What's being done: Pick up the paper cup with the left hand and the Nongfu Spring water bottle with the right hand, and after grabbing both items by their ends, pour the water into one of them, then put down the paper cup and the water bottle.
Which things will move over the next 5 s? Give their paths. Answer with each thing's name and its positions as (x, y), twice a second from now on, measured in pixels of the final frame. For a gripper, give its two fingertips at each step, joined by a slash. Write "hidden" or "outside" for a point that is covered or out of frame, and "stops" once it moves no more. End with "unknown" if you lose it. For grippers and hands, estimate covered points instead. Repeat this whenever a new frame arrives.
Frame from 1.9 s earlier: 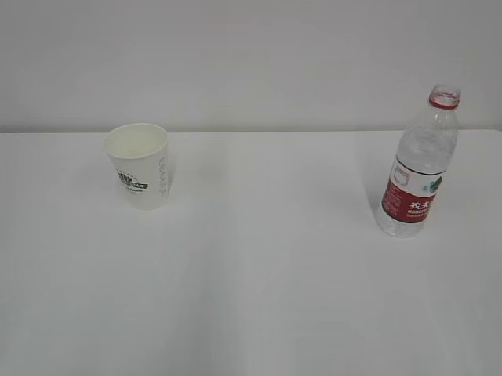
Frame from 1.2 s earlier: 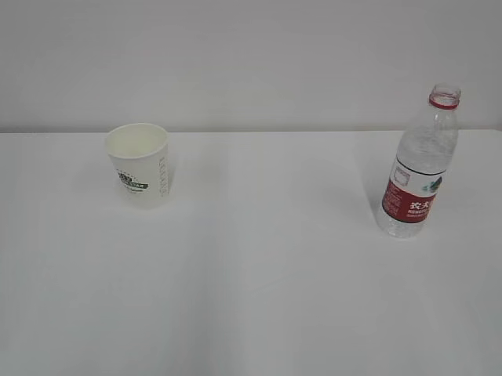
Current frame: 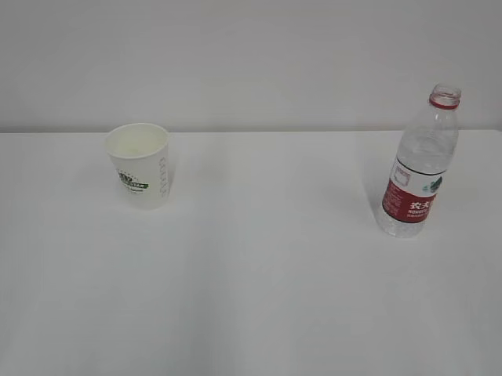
robot's right gripper: outside outside outside outside outside outside outside outside outside outside (481, 161)/outside

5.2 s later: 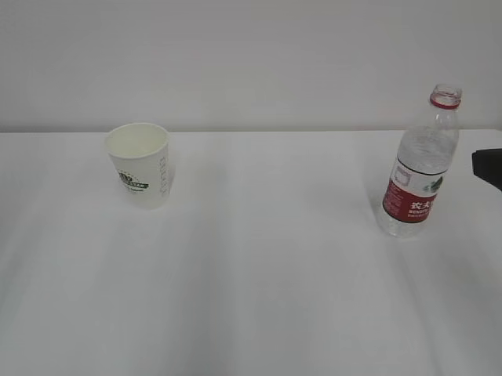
robot's left gripper: outside outside outside outside/(13, 211) outside/(32, 268) (6, 249)/(46, 256) (28, 267)/(65, 278) (31, 267)/(67, 279) stops
robot's right gripper: (480, 164)/outside (464, 168)/outside (447, 176)/(493, 168) (451, 191)/(497, 188) (434, 233)/(477, 228) (421, 231)/(462, 224) (431, 238)/(474, 231) (430, 227)/(473, 220) (400, 216)/(442, 200) (392, 213)/(438, 199) (393, 194)/(439, 184)

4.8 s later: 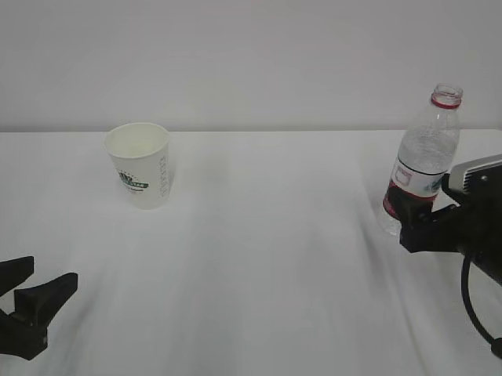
clear water bottle with red label: (419, 164) (415, 159) (410, 155) (406, 153) (402, 153) (398, 150) (397, 138) (396, 126) (413, 117) (444, 110) (459, 107)
robot's left gripper: (35, 267)/(70, 280) (35, 267)/(70, 280) (34, 267)/(70, 279) (34, 267)/(69, 279) (33, 266)/(69, 279) (33, 266)/(69, 279) (34, 266)/(69, 279) (34, 266)/(69, 279) (34, 266)/(69, 279) (34, 266)/(69, 279) (61, 250)/(95, 263)
robot's right gripper: (394, 197)/(441, 185) (386, 201)/(430, 191) (388, 183)/(432, 176) (380, 176)/(422, 169) (374, 173)/(414, 166) (368, 174)/(403, 166) (363, 178)/(395, 169) (362, 163)/(395, 152) (379, 140)/(415, 127) (403, 138)/(444, 123) (419, 137)/(462, 121)

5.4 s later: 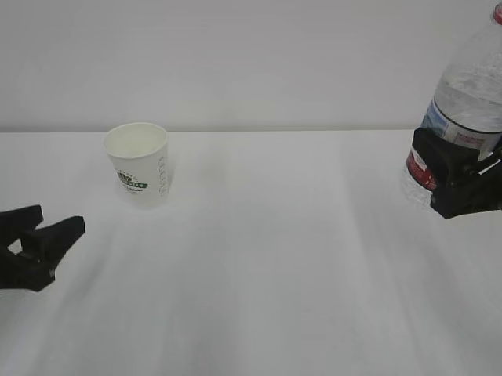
white paper cup: (140, 165) (140, 165) (140, 165) (140, 165) (140, 165) (140, 165) (140, 165) (140, 165) (140, 164) (146, 162) (154, 162)
robot's left gripper: (41, 210)/(76, 219) (55, 180)/(86, 190) (87, 191)/(113, 201) (88, 174)/(114, 184) (93, 174)/(118, 188) (92, 198)/(124, 214) (97, 188)/(131, 200) (105, 180)/(139, 190) (115, 181)/(147, 191) (136, 173)/(167, 183) (141, 171)/(166, 179)

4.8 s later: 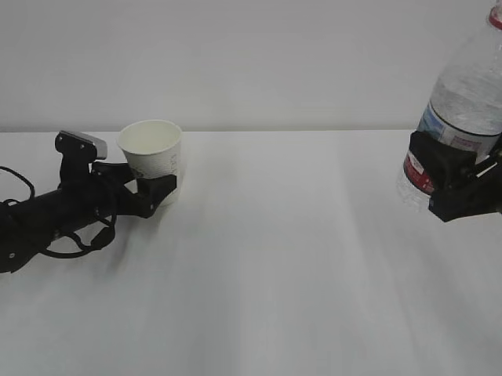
white paper cup: (153, 161) (156, 163) (150, 164) (133, 158) (132, 162) (157, 183) (203, 224) (236, 257) (247, 268) (248, 267) (253, 272)
clear water bottle with red label: (458, 109) (458, 109) (458, 109) (458, 118) (450, 125) (433, 137) (417, 152) (407, 161) (399, 155) (384, 136) (374, 121)
robot's left gripper: (139, 170)/(168, 180) (145, 171)/(167, 180) (140, 174)/(164, 184) (123, 166)/(148, 177) (128, 174)/(151, 192) (155, 190)/(170, 217) (203, 227)/(214, 267) (236, 263)/(246, 312) (239, 267)/(249, 317) (242, 266)/(252, 317) (245, 267)/(254, 319)
robot's right gripper: (416, 141)/(458, 125) (416, 141)/(458, 125) (416, 141)/(457, 125) (415, 145)/(456, 129) (406, 158)/(445, 140) (384, 172)/(420, 152) (371, 186)/(404, 164) (364, 196)/(394, 171) (360, 202)/(389, 176) (343, 181)/(370, 150) (335, 168)/(361, 134)

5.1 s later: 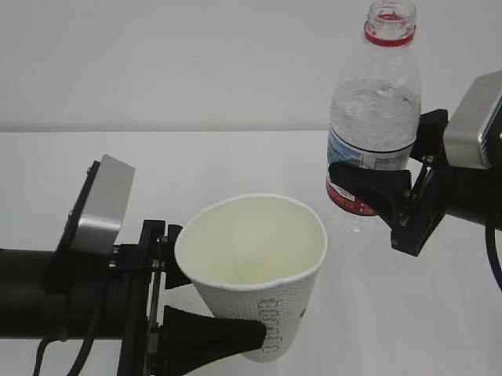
white paper cup: (254, 273) (275, 276) (274, 272) (271, 262) (261, 231) (255, 216) (255, 216) (255, 216) (256, 218) (258, 222) (259, 225)
clear water bottle with red label: (373, 118) (332, 104) (327, 107) (325, 105) (333, 90) (339, 84) (338, 86) (336, 90) (334, 90) stops
robot's left gripper: (249, 272)/(258, 325) (266, 274)/(277, 331) (266, 272)/(276, 327) (260, 263)/(273, 312) (250, 232)/(269, 274) (243, 222)/(264, 260) (243, 222)/(264, 260) (243, 222)/(264, 260) (243, 223)/(264, 260) (248, 228)/(267, 269) (249, 229)/(267, 269)
robot's right gripper: (335, 169)/(360, 135) (302, 151)/(325, 113) (302, 150)/(322, 105) (306, 154)/(324, 107) (319, 131)/(339, 84) (328, 119)/(350, 71) (330, 118)/(350, 69) (331, 118)/(349, 69) (329, 111)/(346, 60) (330, 102)/(345, 51) (330, 98)/(343, 46)

